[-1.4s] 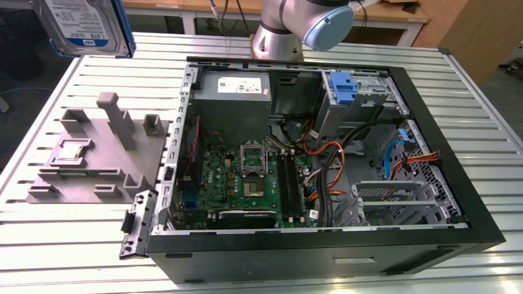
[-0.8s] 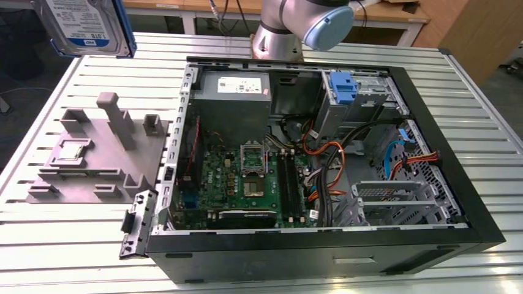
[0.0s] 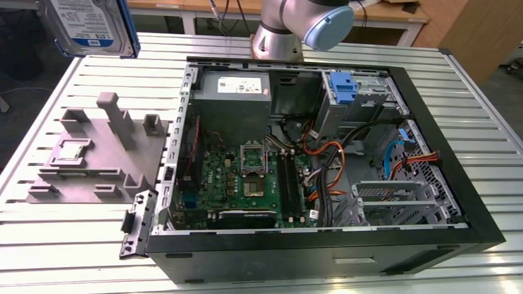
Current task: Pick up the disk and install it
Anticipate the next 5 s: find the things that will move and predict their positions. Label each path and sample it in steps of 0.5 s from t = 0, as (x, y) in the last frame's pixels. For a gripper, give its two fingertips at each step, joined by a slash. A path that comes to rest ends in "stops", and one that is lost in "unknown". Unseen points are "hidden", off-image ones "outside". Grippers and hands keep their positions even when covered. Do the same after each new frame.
hard disk in blue caddy: (87, 14) (88, 14) (89, 14) (90, 14) (91, 14) (93, 14) (95, 14) (97, 14) stops

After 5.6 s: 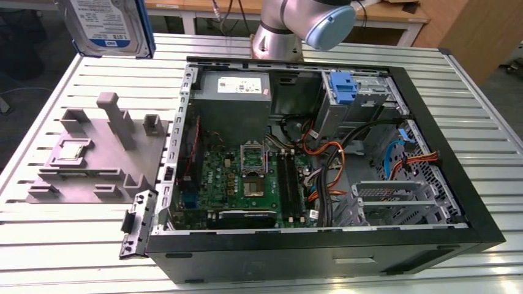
hard disk in blue caddy: (104, 14) (108, 14) (110, 14) (112, 14) (114, 14) (115, 14) (117, 14) stops

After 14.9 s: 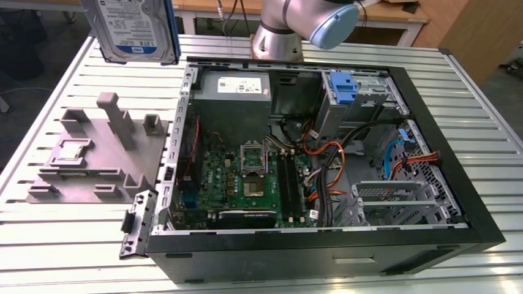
hard disk in blue caddy: (131, 17) (138, 21) (144, 25) (151, 29) (162, 32) (180, 33) (198, 34) (203, 35) (207, 36) (212, 39) (225, 40)
gripper: outside outside outside outside outside/(123, 3) outside/(144, 4) outside/(165, 6) outside/(175, 7) outside/(175, 8) (183, 1)/(180, 12) (198, 3)/(196, 14)

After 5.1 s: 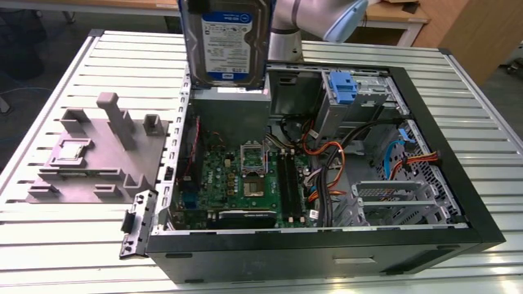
hard disk in blue caddy: (227, 41) (244, 42) (258, 44) (268, 45) (276, 46) (276, 46) (276, 46) (276, 46) (277, 48) (278, 50) (284, 50)
gripper: (201, 3)/(199, 14) (219, 5)/(218, 16) (232, 7)/(231, 18) (243, 9)/(243, 20) (251, 10)/(251, 21) (251, 11)/(252, 22) (251, 11)/(252, 22) (251, 11)/(252, 22) (251, 13)/(252, 25) (253, 15)/(253, 26) (260, 15)/(261, 26)

